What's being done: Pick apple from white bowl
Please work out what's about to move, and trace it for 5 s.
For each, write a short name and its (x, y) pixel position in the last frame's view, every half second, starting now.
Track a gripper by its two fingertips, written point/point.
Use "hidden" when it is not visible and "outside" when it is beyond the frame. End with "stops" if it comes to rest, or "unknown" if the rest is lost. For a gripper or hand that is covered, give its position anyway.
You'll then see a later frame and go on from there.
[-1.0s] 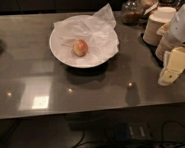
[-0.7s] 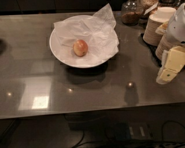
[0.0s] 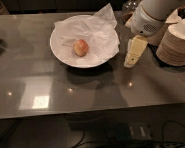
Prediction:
robot gripper: (128, 66)/(126, 25) (117, 57)/(116, 20) (116, 56)/(116, 19) (108, 53)/(111, 18) (98, 45)/(102, 12) (95, 44)/(98, 15) (92, 44)/(94, 18) (90, 45)/(91, 21) (89, 48)/(91, 26) (88, 47)/(89, 26) (87, 45)/(88, 23)

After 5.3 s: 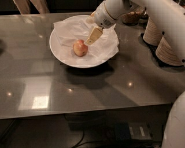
red-yellow apple: (80, 48) (80, 48) (80, 48) (80, 48) (80, 48) (80, 48) (80, 48) (80, 48) (80, 48) (83, 43) (86, 38)
robot gripper: (86, 44)/(87, 21) (85, 43)/(85, 24) (84, 43)/(84, 28) (83, 46)/(83, 30) (83, 49)/(82, 33) (82, 54)/(80, 37) (80, 57)/(78, 40) (79, 56)/(78, 41) (79, 56)/(78, 42) (83, 52)/(82, 37) (86, 48)/(85, 31)

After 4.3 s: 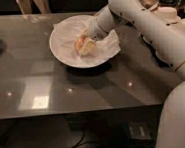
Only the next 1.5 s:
red-yellow apple: (82, 45) (85, 40) (88, 37) (91, 35)
robot gripper: (82, 54)/(80, 39) (85, 49)/(84, 33) (88, 46)/(88, 29) (91, 44)/(90, 26)

